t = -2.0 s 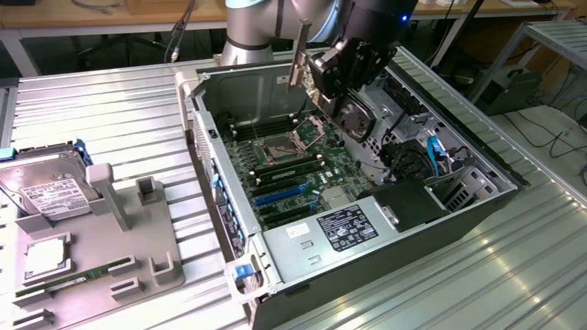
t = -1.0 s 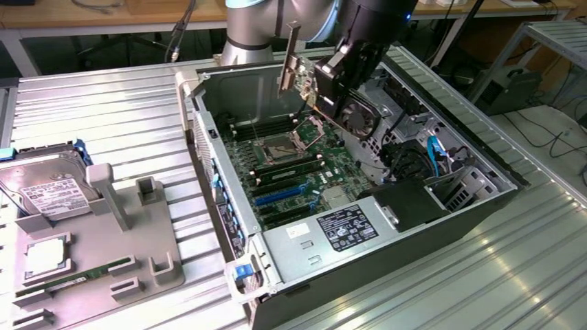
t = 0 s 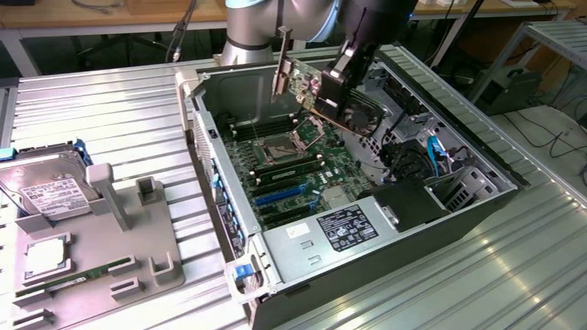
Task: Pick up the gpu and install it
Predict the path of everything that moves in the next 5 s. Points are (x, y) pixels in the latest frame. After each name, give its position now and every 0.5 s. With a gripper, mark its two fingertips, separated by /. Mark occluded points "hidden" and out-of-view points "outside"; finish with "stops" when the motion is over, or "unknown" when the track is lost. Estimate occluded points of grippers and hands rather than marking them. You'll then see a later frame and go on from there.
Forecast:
graphics card: (331, 94) (329, 95) (328, 96) (327, 98) (326, 99) (325, 100) (325, 101) (325, 103) (325, 105) stops

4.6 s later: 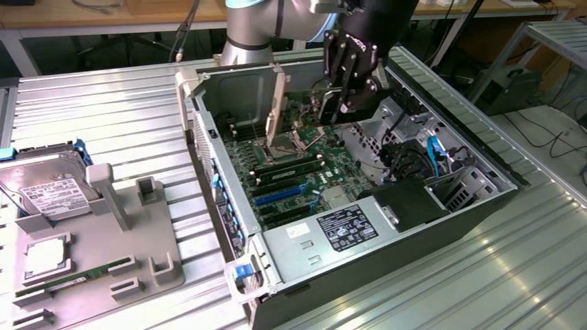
graphics card: (326, 107) (328, 108) (330, 110) (331, 111) (330, 113) (328, 117) (327, 122) (324, 127) (320, 130) (312, 134) (307, 138)
gripper: (332, 112)/(337, 121) (331, 112)/(338, 121) (331, 113)/(339, 121) (330, 115)/(339, 123) (330, 117)/(338, 125) (328, 122)/(335, 130) (328, 128)/(335, 136) (326, 132)/(333, 140) (324, 135)/(330, 144) (318, 138)/(324, 146) (315, 142)/(320, 151)

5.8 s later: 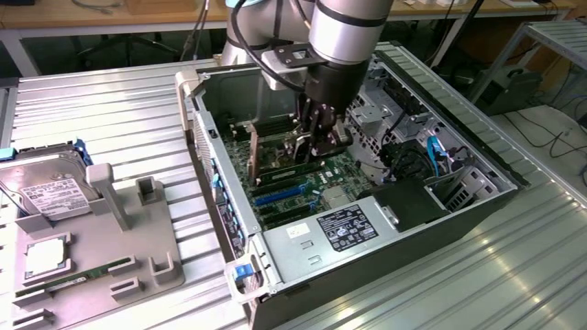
graphics card: (299, 148) (297, 152) (294, 155) (292, 159) (290, 162) (288, 164) (285, 167) (284, 170) (283, 172) stops
gripper: (306, 151)/(311, 159) (304, 154)/(309, 163) (299, 157)/(304, 166) (297, 159)/(302, 168) (295, 162)/(300, 170) (294, 165)/(298, 173) (291, 169)/(296, 177) (290, 172)/(294, 180) (289, 174)/(294, 182) stops

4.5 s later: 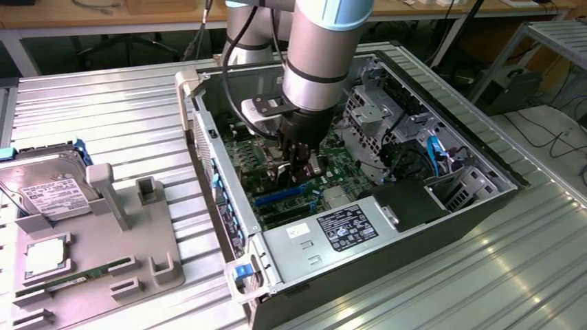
gripper: (289, 175)/(293, 184) (288, 177)/(292, 185) (286, 179)/(290, 187) (285, 179)/(290, 188) (284, 181)/(289, 189) (284, 182)/(288, 190) stops

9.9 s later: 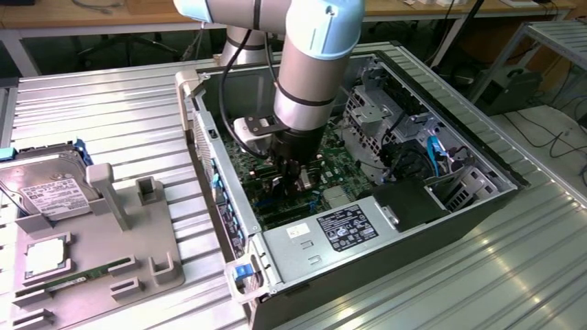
gripper: (280, 188)/(284, 196) (279, 186)/(285, 197) (280, 183)/(286, 194) (282, 178)/(287, 189) (283, 174)/(289, 186) (283, 170)/(290, 182) (285, 166)/(291, 177) (286, 167)/(290, 175) (288, 171)/(288, 171) stops

